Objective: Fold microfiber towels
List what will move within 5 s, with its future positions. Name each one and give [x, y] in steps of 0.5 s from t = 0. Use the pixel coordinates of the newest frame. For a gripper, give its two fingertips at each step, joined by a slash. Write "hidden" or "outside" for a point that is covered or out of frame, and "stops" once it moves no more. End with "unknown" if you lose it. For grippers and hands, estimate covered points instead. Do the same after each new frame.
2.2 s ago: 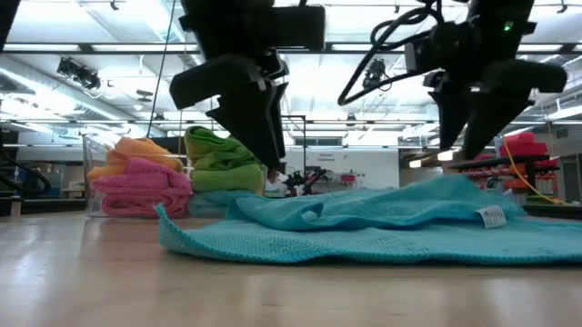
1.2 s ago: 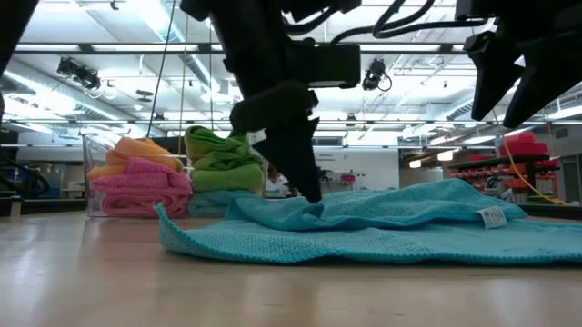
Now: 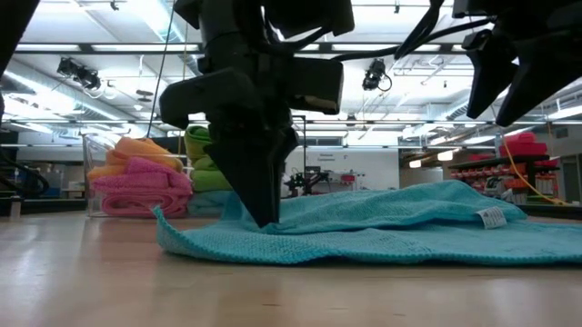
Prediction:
blue microfiber towel: [385, 226] [383, 224] [378, 223] [378, 223] [378, 223] [379, 224] [381, 224] [380, 224] [380, 222] [386, 219] [393, 215]
robot's left gripper: [272, 226]/[268, 227] [269, 187]/[268, 187] [242, 169]/[241, 170] [242, 169]/[242, 170] [243, 169]/[242, 170] [243, 169]/[242, 170] [243, 169]/[242, 170] [250, 168]/[249, 169] [248, 169]/[247, 169] [227, 166]/[225, 166] [223, 156]/[219, 156]
robot's right gripper: [503, 125]/[473, 117] [500, 118]/[467, 112] [496, 164]/[458, 149] [502, 212]/[465, 184] [492, 213]/[465, 188] [509, 234]/[482, 211] [502, 228]/[493, 220] [494, 204]/[487, 199] [508, 182]/[501, 179] [563, 185]/[550, 183] outside

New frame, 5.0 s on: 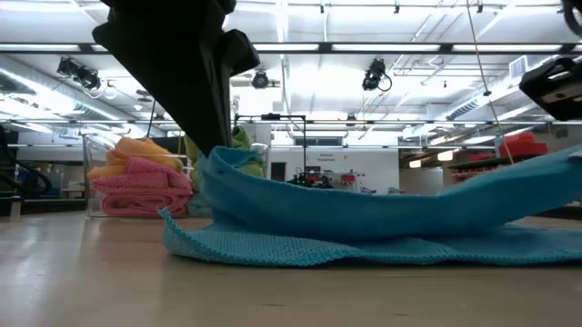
blue microfiber towel: [393, 215] [395, 222] [396, 229] [397, 233] [397, 233] [394, 233] [388, 226] [381, 218] [375, 209] [379, 206] [384, 201]
robot's left gripper: [223, 156]/[219, 156] [215, 188]/[207, 189] [225, 146]/[199, 143] [202, 195]/[151, 218] [204, 218]/[165, 246] [178, 226]/[170, 232] [185, 220]/[181, 222] [258, 125]/[257, 126] [289, 123]/[286, 125] [318, 117]/[316, 119] [334, 111]/[333, 112]
robot's right gripper: outside outside outside outside outside/[580, 136] [487, 133]/[464, 136] [424, 131]/[406, 140] [459, 129]/[431, 140] [445, 182]/[427, 182] [456, 203]/[438, 200] [506, 206]/[488, 196]

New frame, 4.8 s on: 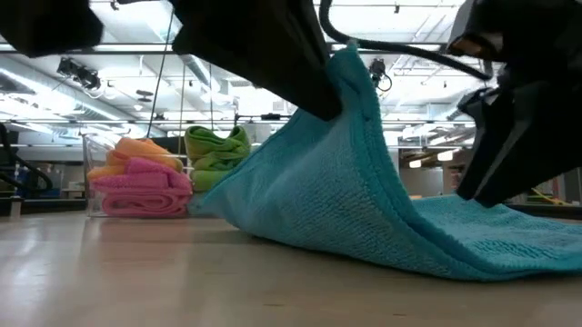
blue microfiber towel: [383, 202] [386, 200] [405, 192] [425, 185] [453, 181] [486, 197] [492, 223] [480, 236] [477, 236] stops
robot's left gripper: [336, 108]/[333, 111] [347, 104]/[345, 107] [387, 89]/[385, 92] [432, 78]/[430, 81] [474, 55]/[473, 58] [535, 92]/[536, 96] [579, 119]/[580, 125] [563, 202]/[564, 205] [549, 174]/[560, 211] [427, 125]/[417, 154] [311, 199]/[276, 229]
robot's right gripper: [480, 204]/[461, 197] [547, 212]/[525, 199] [565, 213]/[546, 205] [548, 239]/[537, 233] [538, 238]/[531, 235] [533, 236]/[529, 234] stops

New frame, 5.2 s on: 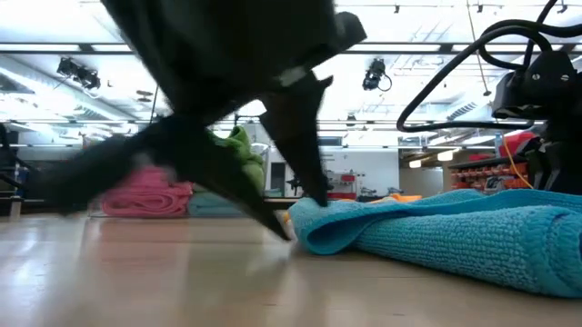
blue microfiber towel: [473, 236] [473, 236] [470, 233] [460, 220] [465, 232] [468, 234] stops
robot's left gripper: [324, 204]/[290, 238] [314, 225]/[296, 246] [312, 227]/[310, 228] [358, 154]/[355, 157] [368, 185]/[366, 189] [377, 197]/[372, 209] [375, 160]/[369, 178] [404, 171]/[405, 179] [390, 179]/[391, 186] [414, 207]/[413, 217] [421, 174]/[419, 181]

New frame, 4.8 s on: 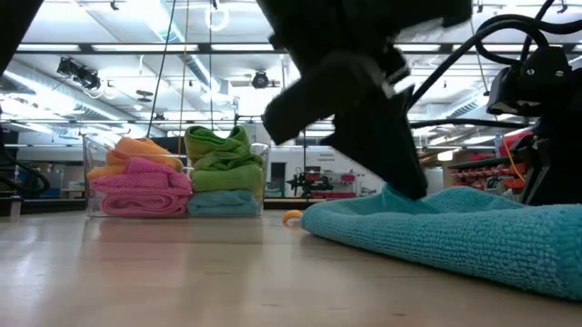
blue microfiber towel: [471, 235] [468, 237] [446, 241] [406, 249] [393, 254] [393, 254] [393, 254] [394, 241] [373, 163] [355, 155] [391, 170]
robot's left gripper: [421, 183]/[419, 191] [367, 220]/[363, 228] [297, 250]/[290, 259] [250, 230]/[238, 235] [229, 184]/[203, 195] [230, 181]/[180, 201] [282, 216]/[210, 266] [221, 280]/[211, 287] [127, 161]/[124, 161] [136, 115]/[133, 114] [249, 118]/[246, 118]
robot's right gripper: [523, 230]/[519, 229] [523, 230]/[519, 229] [529, 234]/[521, 230] [522, 226]/[514, 223] [506, 214]/[499, 212] [483, 199]/[478, 197] [476, 194]/[472, 193] [471, 188]/[467, 187] [454, 166]/[450, 167] [442, 228]/[437, 226] [435, 252]/[429, 248]

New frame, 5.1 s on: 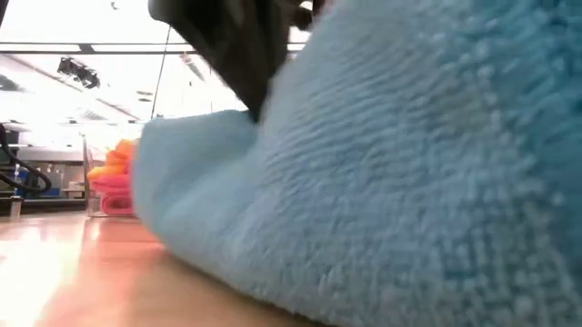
blue microfiber towel: [400, 173] [420, 209] [436, 213] [441, 232] [441, 241] [441, 241] [441, 241] [459, 243] [459, 191] [441, 220] [432, 238]
robot's left gripper: [275, 117]/[273, 117] [350, 173]/[347, 175] [401, 145]/[400, 147] [405, 189]/[403, 192] [425, 182]/[410, 214] [375, 138]/[352, 168] [317, 229]/[309, 244] [329, 238]/[328, 240] [359, 85]/[358, 85] [335, 128]/[333, 130] [354, 143]/[345, 149]
robot's right gripper: [435, 253]/[429, 249] [435, 254]/[430, 250] [435, 254]/[429, 250] [435, 254]/[429, 250] [434, 254]/[429, 250] [448, 217]/[442, 215] [520, 136]/[502, 139] [572, 165]/[550, 166] [510, 114]/[500, 118] [464, 104]/[457, 108] [475, 116]/[468, 118]

